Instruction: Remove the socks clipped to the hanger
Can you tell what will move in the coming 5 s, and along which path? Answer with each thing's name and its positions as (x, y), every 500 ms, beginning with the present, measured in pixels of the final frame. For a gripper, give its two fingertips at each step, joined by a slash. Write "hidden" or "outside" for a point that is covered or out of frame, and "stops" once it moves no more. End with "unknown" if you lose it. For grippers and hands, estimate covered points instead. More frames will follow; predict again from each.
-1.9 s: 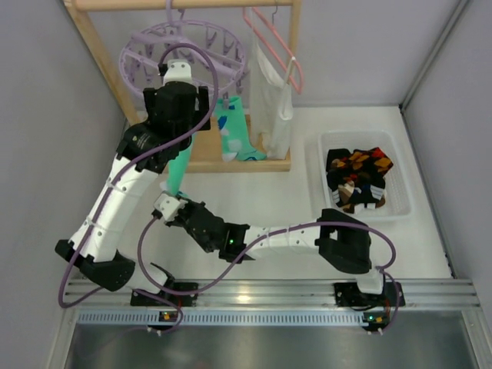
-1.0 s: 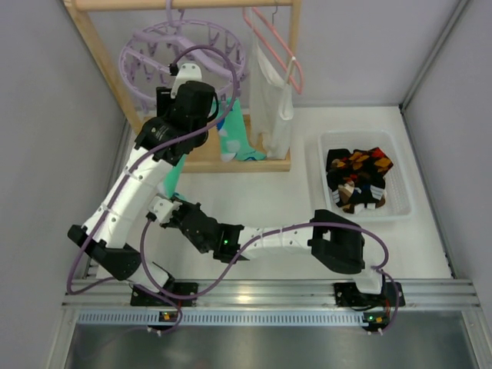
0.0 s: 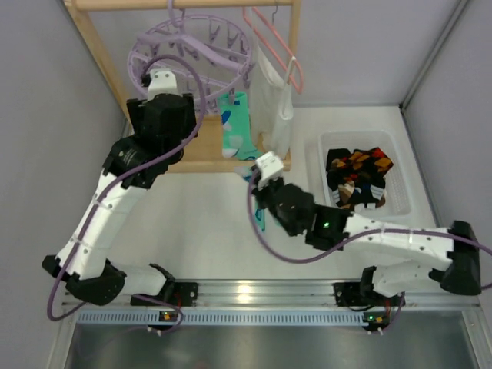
green patterned sock: (258, 197) (335, 178) (354, 171) (361, 173) (365, 168) stops
green patterned sock: (237, 129) (235, 132) (234, 132) (234, 132) (234, 132) (234, 132) (234, 132) (225, 146) (195, 151) (181, 155) (184, 164)
robot's left gripper: (148, 123)/(181, 119) (136, 171)/(170, 164) (141, 198)/(171, 192) (140, 197)/(170, 190) (133, 199)/(162, 190) (132, 199)/(162, 190) (135, 198)/(164, 189) (133, 189)/(164, 182) (141, 113)/(176, 107) (143, 119)/(180, 114) (153, 119)/(186, 116)
robot's right gripper: (251, 176)/(252, 176) (346, 148)/(346, 148) (348, 161)/(349, 162) (348, 147)/(364, 154) (315, 145)/(335, 143) (238, 157)/(255, 142) (225, 143)/(242, 131) (223, 142)/(223, 142) (187, 161)/(187, 161) (184, 164)/(184, 164) (182, 163)/(182, 163)

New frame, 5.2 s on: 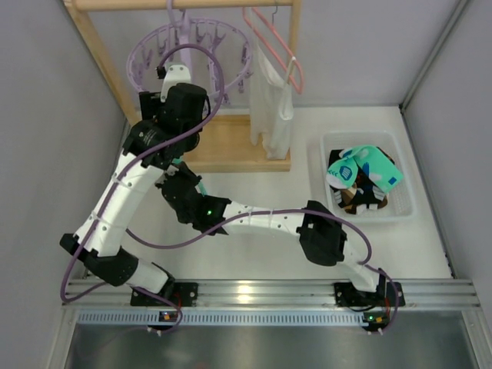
green patterned sock: (365, 167) (365, 167) (365, 167) (365, 167) (365, 167) (360, 168) (353, 168) (352, 164) (357, 164) (352, 165) (353, 165)
green patterned sock: (185, 167) (185, 167) (185, 170) (221, 176) (308, 177) (346, 174) (363, 173) (361, 168) (358, 171) (354, 173) (355, 175)
robot's left gripper: (151, 119)/(183, 116) (160, 118)/(180, 116) (165, 115)/(172, 114) (161, 117)/(177, 115) (138, 146)/(172, 136) (142, 191)/(172, 183) (148, 195)/(178, 189) (147, 196)/(176, 189) (139, 197)/(168, 188) stops
robot's right gripper: (181, 163)/(182, 163) (182, 168)/(182, 168) (184, 171)/(185, 171) (222, 194)/(222, 193) (327, 158)/(328, 158) (379, 135)/(380, 135) (360, 168)/(363, 168) (356, 158)/(373, 164) (356, 143)/(370, 147) (339, 162)/(350, 164) (337, 165)/(352, 168)

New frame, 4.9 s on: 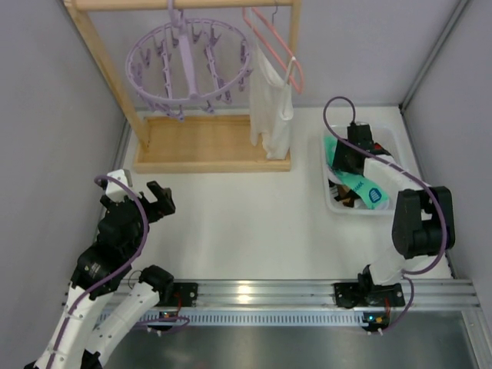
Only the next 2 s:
green patterned sock: (352, 165) (358, 164) (362, 164) stops
robot's left gripper: (139, 197)/(169, 189) (140, 195)/(170, 186) (148, 189)/(176, 182) (148, 195)/(177, 192) (149, 196)/(178, 193)
robot's right gripper: (337, 166)/(351, 168) (352, 144)/(381, 150) (384, 171)/(421, 177) (384, 194)/(422, 197) (382, 192)/(419, 196)

